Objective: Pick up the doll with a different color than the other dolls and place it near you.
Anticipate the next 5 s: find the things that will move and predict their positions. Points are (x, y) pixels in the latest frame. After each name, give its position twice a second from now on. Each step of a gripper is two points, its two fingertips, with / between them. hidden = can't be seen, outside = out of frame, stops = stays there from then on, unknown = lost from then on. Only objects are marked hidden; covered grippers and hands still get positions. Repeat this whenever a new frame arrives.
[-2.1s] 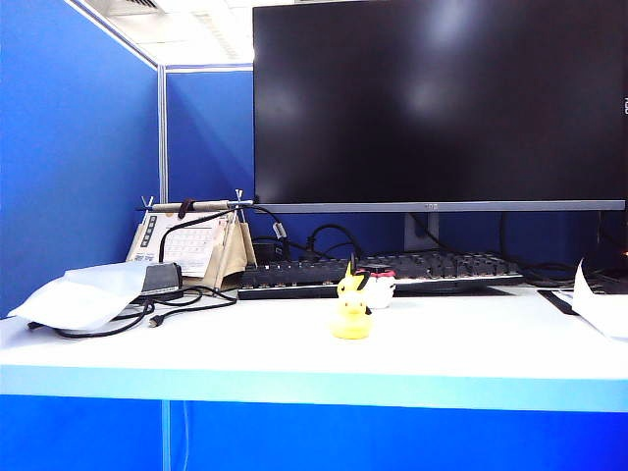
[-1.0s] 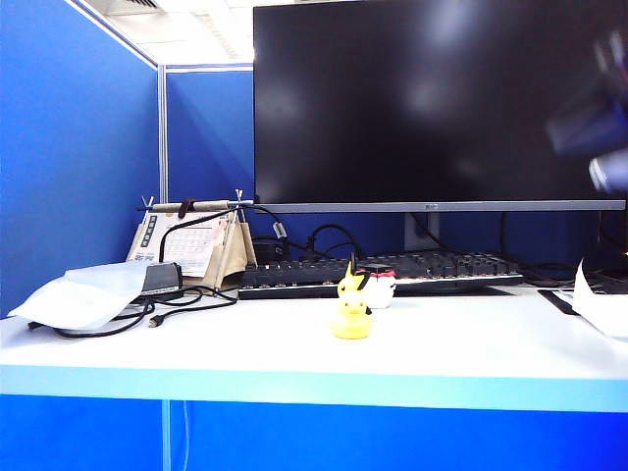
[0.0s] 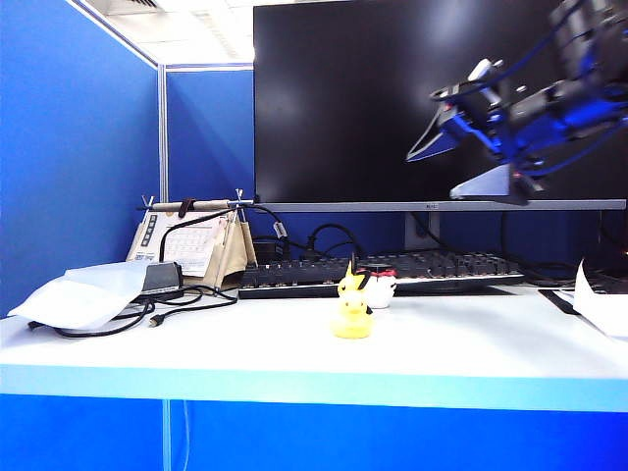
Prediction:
white doll with graduation cap: (376, 287) (376, 287) (375, 287) (374, 287) (373, 287) (373, 287) (374, 287) (376, 287) (380, 268) (388, 225) (392, 181)
robot's right gripper: (409, 156)/(451, 193) (354, 199)/(394, 232) (349, 259)/(393, 286) (345, 282)/(389, 303) (340, 282)/(383, 302) (338, 287)/(381, 307) (337, 291)/(379, 312) (352, 295)/(378, 307) (355, 288)/(381, 301) (365, 222)/(390, 237) (354, 150)/(375, 170)

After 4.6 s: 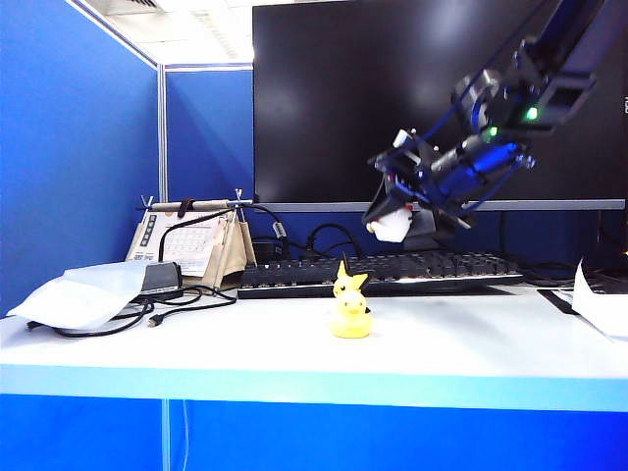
white doll with graduation cap: (389, 220) (393, 176) (398, 154) (405, 205) (413, 257) (394, 299) (377, 315) (368, 321) stops
robot's right gripper: (365, 220)/(389, 236) (355, 143)/(376, 163) (374, 136)/(395, 164) (394, 181)/(416, 214) (375, 235)/(402, 262) (351, 293)/(379, 320) (339, 307)/(368, 331) (333, 319)/(362, 342) (323, 303)/(373, 338) (329, 279)/(379, 316) (384, 222)/(410, 248)

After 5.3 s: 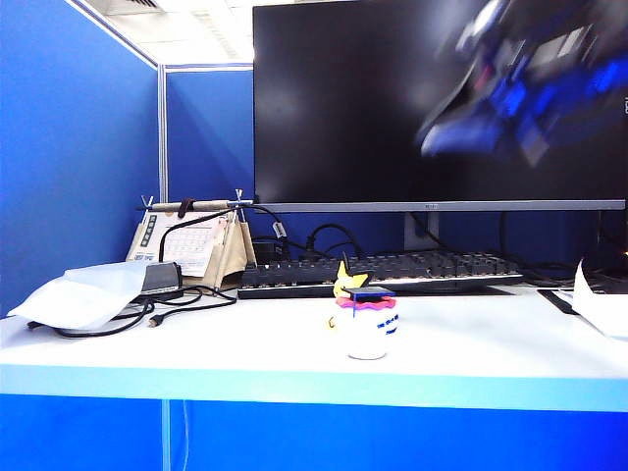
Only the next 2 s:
robot's right gripper: (421, 131)/(428, 139) (548, 153)/(563, 160) outside outside unknown

